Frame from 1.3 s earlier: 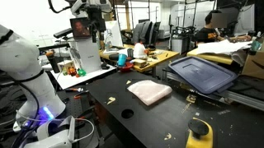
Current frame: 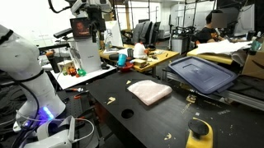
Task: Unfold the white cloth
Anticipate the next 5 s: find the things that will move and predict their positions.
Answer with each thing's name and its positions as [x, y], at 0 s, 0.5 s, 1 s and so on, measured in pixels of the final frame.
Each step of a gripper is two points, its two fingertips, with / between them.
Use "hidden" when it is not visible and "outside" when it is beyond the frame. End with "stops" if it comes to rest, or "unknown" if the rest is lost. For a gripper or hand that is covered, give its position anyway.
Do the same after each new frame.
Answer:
gripper: [103, 40]/[95, 42] [103, 40]/[95, 42] [103, 41]/[95, 43] [104, 48]/[96, 49] [109, 59]/[101, 59] [121, 67]/[112, 67] [133, 74]/[124, 74] [140, 77]/[131, 76] [140, 79]/[132, 78] [141, 80]/[133, 80] [142, 82]/[135, 81]

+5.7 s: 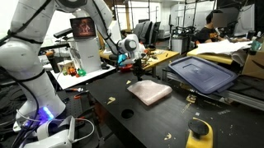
white cloth: [149, 92] [149, 92] [149, 92] [150, 92] [154, 94] [151, 90] [141, 81] [135, 78] [137, 84] [139, 89] [137, 87]
gripper: [141, 81]/[139, 80] [142, 79]/[135, 78] [140, 81]/[132, 80] [142, 84]/[135, 84] [141, 85]/[139, 85] [139, 80]/[139, 80] [129, 72]/[129, 72] [124, 66]/[124, 66] [131, 66]/[130, 66] [135, 70]/[135, 70] [132, 67]/[132, 67]

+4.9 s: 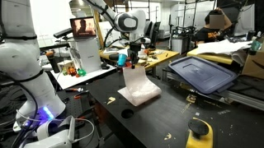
white cloth: [139, 89] [132, 82] [131, 78] [132, 74] [125, 74] [115, 83] [113, 95] stops
gripper: [133, 68]/[133, 68] [129, 64]/[129, 64] [130, 60]/[130, 60] [132, 55]/[132, 55] [123, 55]/[123, 54] [104, 68]/[104, 66] [107, 60]/[106, 52] [100, 63]/[98, 55] [99, 76]/[97, 71] [104, 86]/[102, 85] [110, 88]/[110, 88]

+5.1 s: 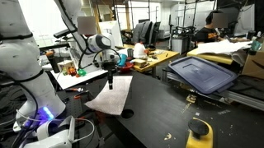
white cloth: [113, 96] [113, 96] [117, 94] [117, 94] [117, 94] [117, 94] [117, 94] [118, 94] [123, 94] [129, 93] [136, 92]
gripper: [111, 89]/[111, 89] [117, 94]/[117, 94] [128, 87]/[128, 87] [131, 79]/[131, 79] [120, 73]/[120, 73] [117, 81]/[117, 81] [121, 87]/[121, 87] [124, 90]/[124, 90] [129, 89]/[129, 89] [133, 87]/[133, 87] [138, 86]/[138, 86]

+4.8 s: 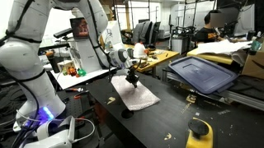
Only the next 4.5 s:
white cloth: [134, 93] [141, 91] [146, 90] stops
gripper: [136, 87]/[136, 87] [142, 86]/[142, 86] [147, 85]/[147, 85] [150, 79]/[150, 79] [140, 67]/[140, 67] [127, 58]/[127, 58] [119, 54]/[119, 54] [114, 54]/[114, 54] [118, 48]/[118, 48] [121, 39]/[121, 39]

